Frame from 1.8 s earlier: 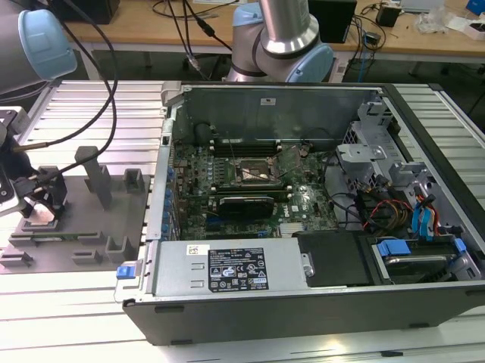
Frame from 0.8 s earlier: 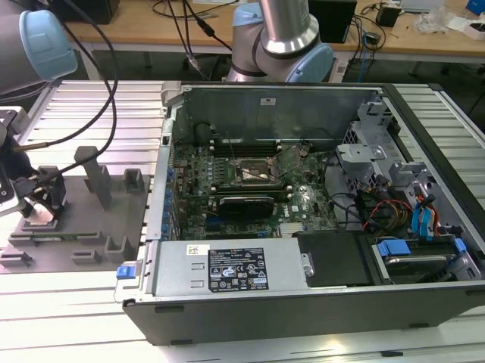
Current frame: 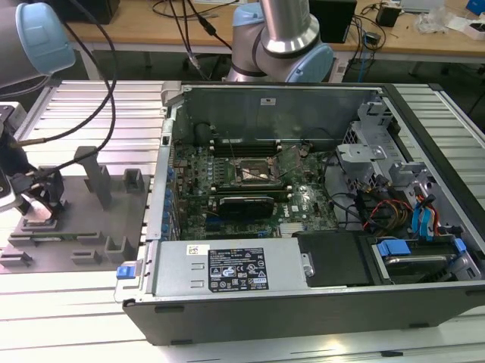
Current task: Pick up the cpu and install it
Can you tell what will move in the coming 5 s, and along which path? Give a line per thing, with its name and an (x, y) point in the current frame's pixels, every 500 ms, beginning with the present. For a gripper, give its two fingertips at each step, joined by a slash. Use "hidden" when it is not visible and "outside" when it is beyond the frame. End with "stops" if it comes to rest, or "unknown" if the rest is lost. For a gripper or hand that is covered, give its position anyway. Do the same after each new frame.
silver square CPU chip: (39, 211) (36, 208) (35, 207) (35, 206) (33, 205) (30, 201) (27, 197) (23, 192) (19, 188) (15, 183) (11, 178)
gripper: (56, 212)/(31, 212) (53, 208)/(27, 208) (53, 207)/(27, 208) (53, 207)/(27, 207) (51, 205)/(25, 205) (48, 200)/(21, 201) (45, 197)/(18, 197) (42, 192)/(15, 192) (39, 187)/(11, 187) (36, 183)/(7, 183) (33, 178)/(4, 178)

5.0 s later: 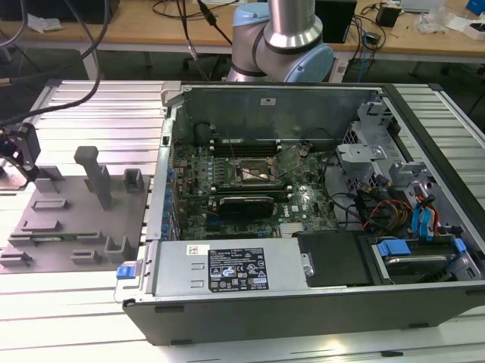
silver square CPU chip: (11, 178) (8, 174) (5, 169) (2, 164) (0, 158) (0, 154) hidden hidden hidden hidden hidden
gripper: (33, 178)/(4, 178) (29, 173)/outside (26, 168)/outside (22, 162)/outside (18, 157)/outside (14, 151)/outside (9, 144)/outside (4, 137)/outside outside outside outside

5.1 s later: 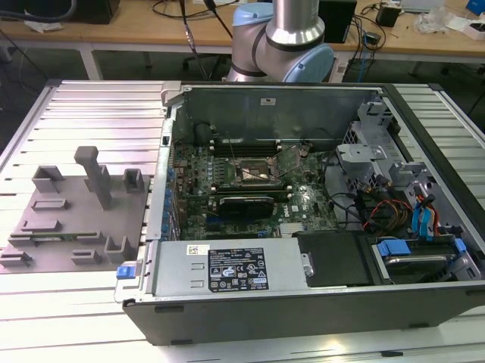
silver square CPU chip: hidden hidden hidden hidden (0, 121) (0, 120) (4, 120) (10, 120) (18, 120) (31, 120) (43, 120)
gripper: outside outside (1, 122)/outside (7, 122)/outside (15, 122)/outside (21, 122)/outside (28, 122)/outside (37, 122)/(2, 122) (46, 122)/(11, 122) (59, 122)/(24, 122) (68, 122)/(34, 122)

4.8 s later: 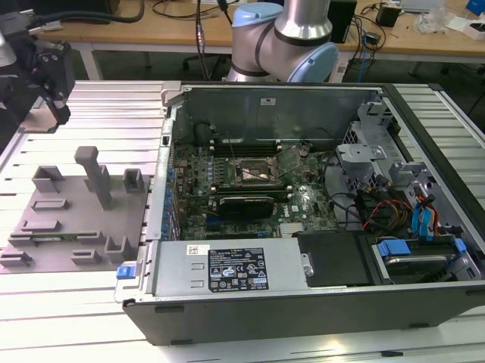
silver square CPU chip: (39, 120) (48, 120) (57, 120) (66, 120) (75, 120) (83, 120) (92, 120) (101, 120) (110, 120) (120, 120) (133, 120)
gripper: (65, 122)/(31, 122) (72, 122)/(38, 122) (82, 122)/(48, 122) (90, 122)/(56, 122) (99, 122)/(65, 122) (105, 122)/(72, 122) (114, 122)/(80, 122) (120, 122)/(87, 122) (128, 122)/(94, 122) (144, 122)/(111, 122) (156, 122)/(123, 122)

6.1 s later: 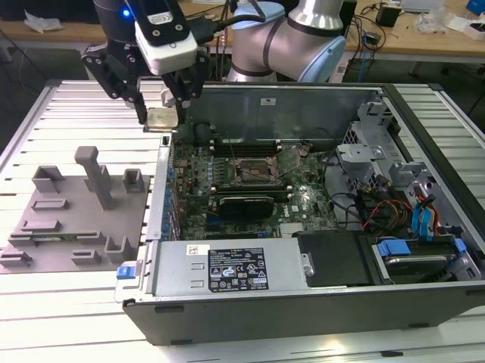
silver square CPU chip: (162, 119) (171, 119) (180, 119) (189, 119) (198, 119) (206, 119) (217, 119) (227, 120) (232, 120) (236, 122) (237, 126)
gripper: (182, 122)/(150, 122) (190, 122)/(157, 122) (200, 122)/(167, 122) (209, 122)/(177, 122) (217, 122)/(185, 122) (225, 122)/(192, 122) (234, 122)/(202, 122) (246, 122)/(213, 122) (252, 122)/(220, 122) (252, 124)/(220, 124) (253, 128)/(222, 128)

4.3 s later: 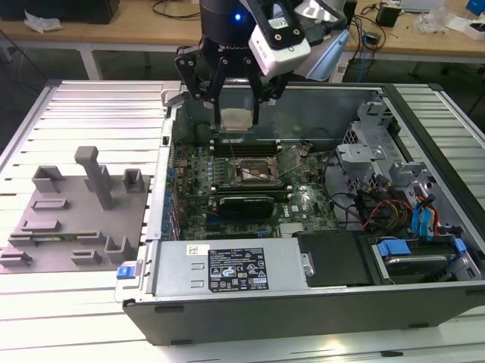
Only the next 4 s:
silver square CPU chip: (236, 120) (237, 124) (238, 128) (239, 132) (242, 134) (244, 137) (246, 139) stops
gripper: (252, 122)/(220, 123) (253, 127)/(221, 127) (254, 131)/(223, 131) (255, 135)/(224, 135) (259, 140)/(229, 140) (261, 140)/(232, 140) (260, 141)/(232, 141) (261, 140)/(234, 141) (263, 141)/(236, 142)

